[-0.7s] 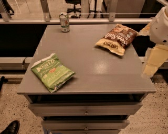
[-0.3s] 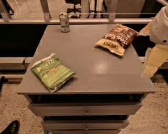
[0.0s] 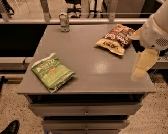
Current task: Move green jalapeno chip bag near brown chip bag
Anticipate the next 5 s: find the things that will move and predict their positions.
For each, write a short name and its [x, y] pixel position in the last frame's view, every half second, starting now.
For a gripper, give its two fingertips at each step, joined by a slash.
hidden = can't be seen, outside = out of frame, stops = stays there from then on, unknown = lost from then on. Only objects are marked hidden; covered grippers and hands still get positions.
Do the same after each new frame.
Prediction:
green jalapeno chip bag: [52, 72] [52, 72] [52, 72] [52, 72] [52, 72] [53, 71] [54, 69] [59, 64] [73, 51] [88, 43] [93, 43]
robot gripper: [135, 79]/[129, 38] [110, 86]/[107, 48] [85, 88]/[86, 53] [64, 90]/[68, 55] [52, 94]/[57, 59] [53, 88]/[57, 62] [54, 82]/[57, 66] [60, 73]/[62, 64] [73, 60]/[76, 51] [88, 52]/[91, 43] [93, 51]/[96, 43]

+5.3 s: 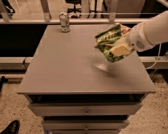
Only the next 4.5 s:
green jalapeno chip bag: [112, 43] [133, 42] [149, 43] [148, 45] [146, 46] [141, 44] [135, 43] [130, 41] [124, 40] [122, 41]
brown chip bag: [118, 39] [118, 39] [118, 39] [118, 39] [118, 39] [115, 38] [112, 37] [109, 37] [103, 36] [101, 35]
robot gripper: [110, 51]/[113, 44] [130, 49]/[134, 43] [144, 50]/[148, 44] [143, 51]/[146, 46] [141, 52]/[144, 47] [136, 50]/[139, 45] [131, 47]/[134, 44] [125, 45]/[128, 42] [119, 44]/[123, 41] [112, 46]/[122, 37]

